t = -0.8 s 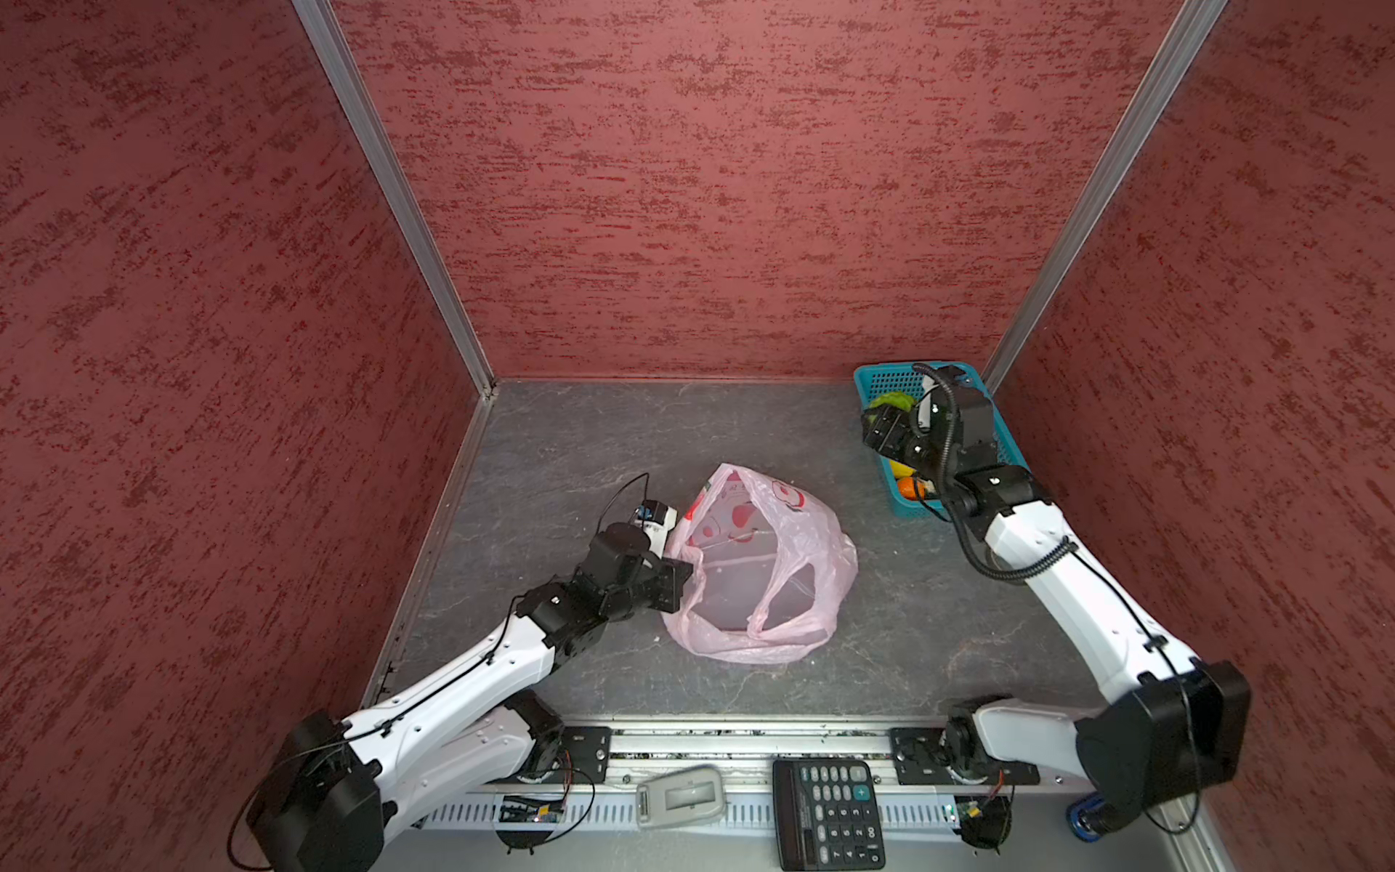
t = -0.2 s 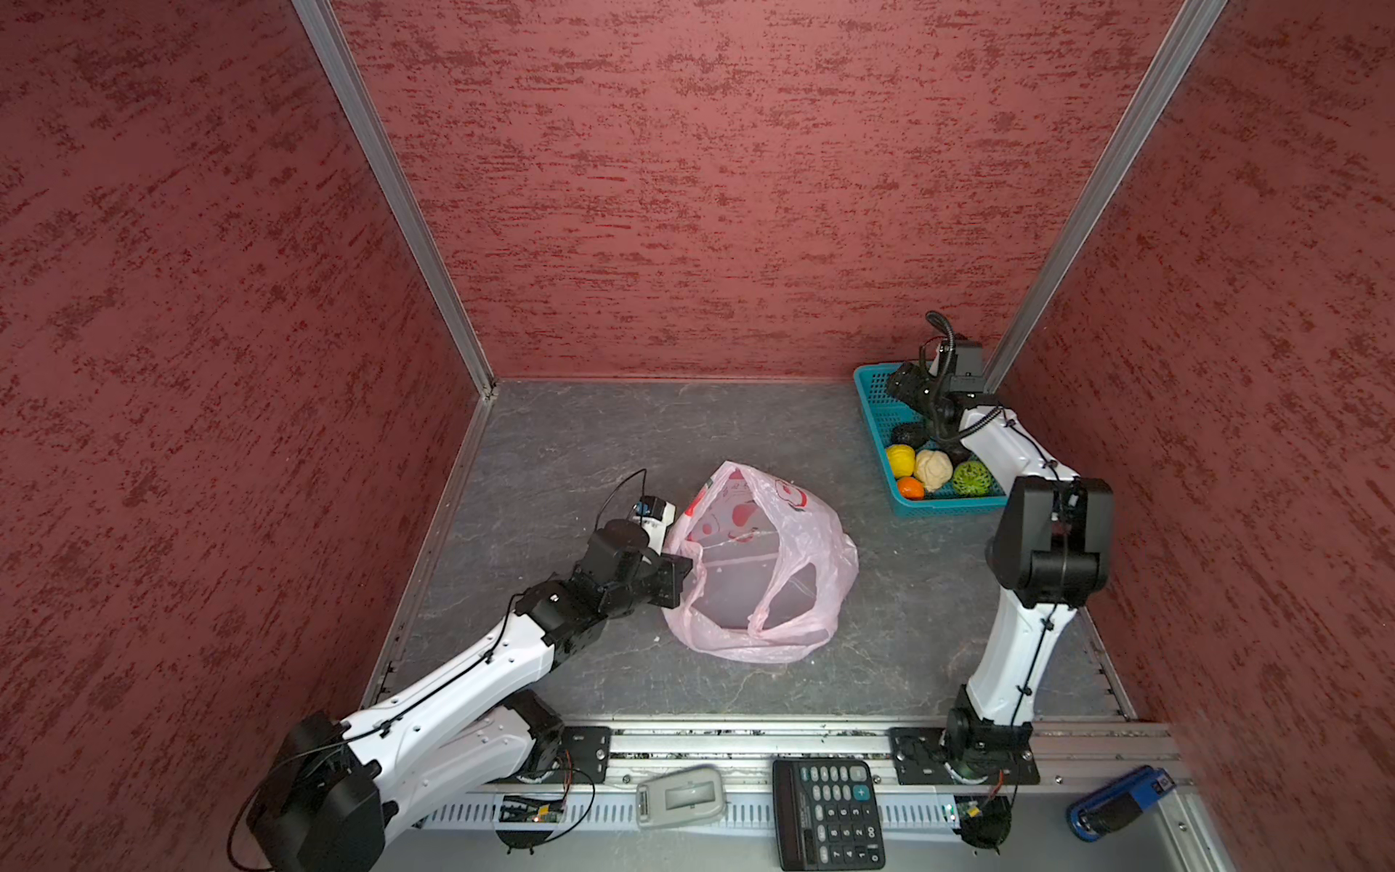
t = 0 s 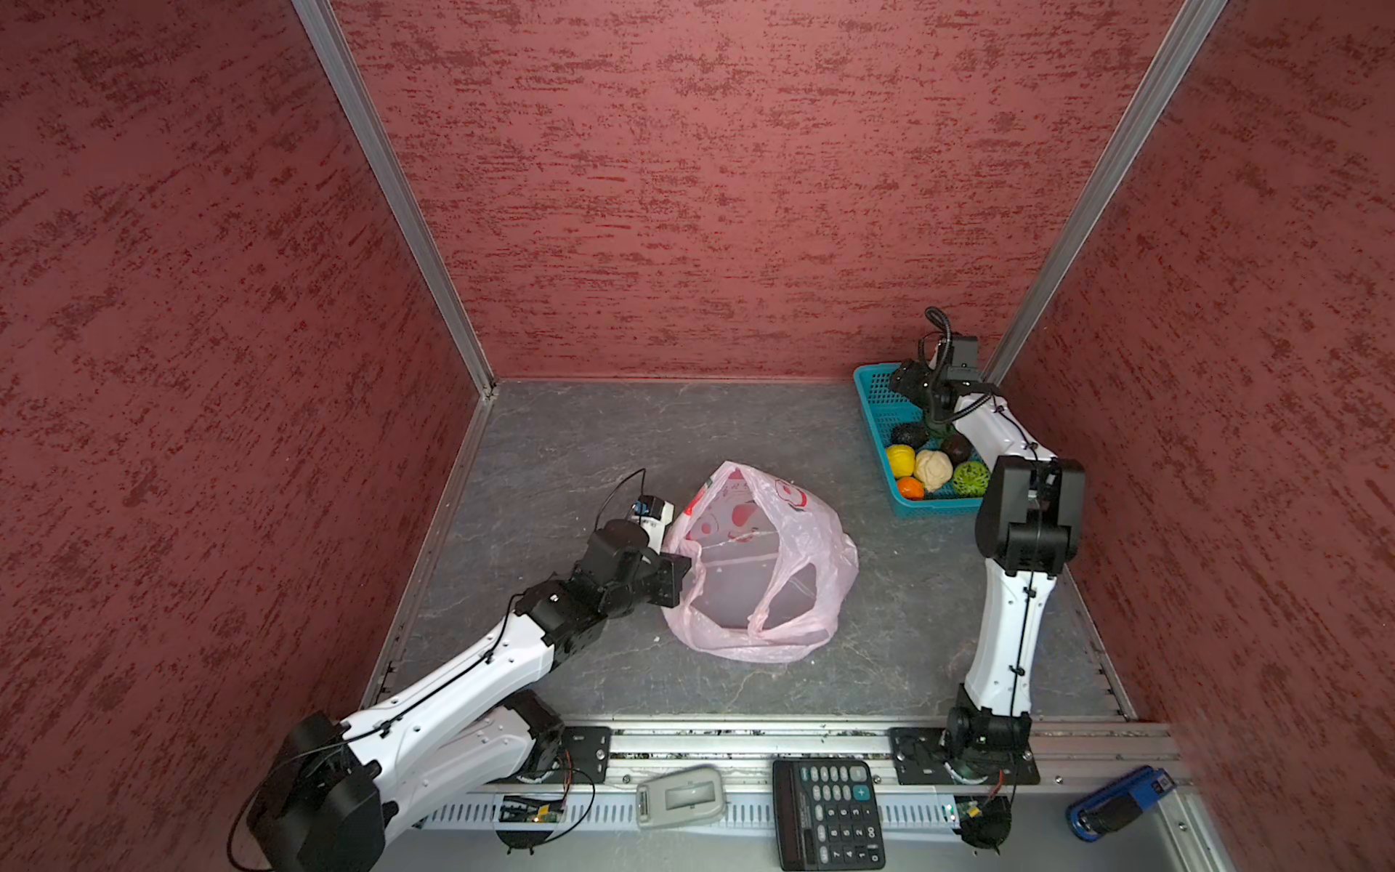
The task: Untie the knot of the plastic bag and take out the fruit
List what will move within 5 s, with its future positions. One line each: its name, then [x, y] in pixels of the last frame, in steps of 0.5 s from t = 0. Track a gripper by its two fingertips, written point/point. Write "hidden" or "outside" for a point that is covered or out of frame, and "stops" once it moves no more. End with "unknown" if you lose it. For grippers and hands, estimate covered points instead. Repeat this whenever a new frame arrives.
pink plastic bag: [761, 567] [756, 562] [752, 560] [749, 529] [748, 495] [752, 471] [759, 488] stops
robot's left gripper: [689, 563]/[690, 563] [685, 559]/[686, 559] [679, 554]/[680, 554] [676, 539]/[677, 540] [682, 489]/[683, 489] [683, 481]/[706, 480] [672, 481]/[714, 487] [622, 501]/[671, 511] [552, 497]/[606, 496] [546, 492]/[598, 491] [546, 487]/[597, 486]
robot's right gripper: [895, 375]/[925, 392] [884, 389]/[921, 410] [895, 394]/[936, 416] [881, 452]/[924, 474] [867, 512]/[911, 533] [866, 517]/[910, 538] [860, 514]/[905, 533] [865, 496]/[913, 509] [908, 481]/[957, 494] [918, 467]/[968, 477] [911, 477]/[960, 482]

